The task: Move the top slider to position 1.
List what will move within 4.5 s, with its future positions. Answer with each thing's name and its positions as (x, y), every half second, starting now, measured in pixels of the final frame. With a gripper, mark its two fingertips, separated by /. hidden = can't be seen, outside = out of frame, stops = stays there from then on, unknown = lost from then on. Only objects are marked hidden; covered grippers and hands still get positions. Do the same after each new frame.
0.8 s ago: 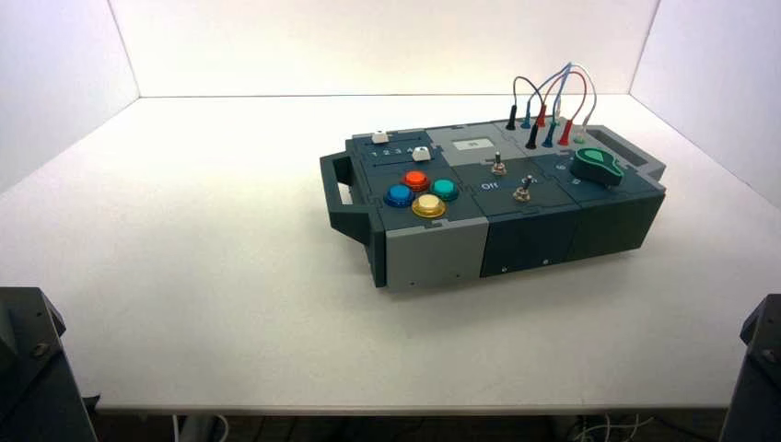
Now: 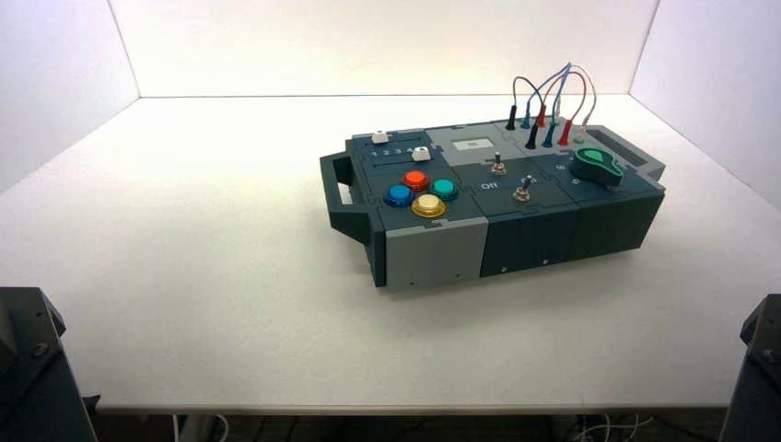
robot's right gripper: outside (432, 26)/(432, 26) (388, 90)/(388, 90) (395, 113)/(395, 113) (404, 116)/(404, 116) (399, 122)/(399, 122) (394, 122)/(394, 122) (388, 128)/(389, 128) (383, 126)/(383, 126) (410, 96)/(410, 96)

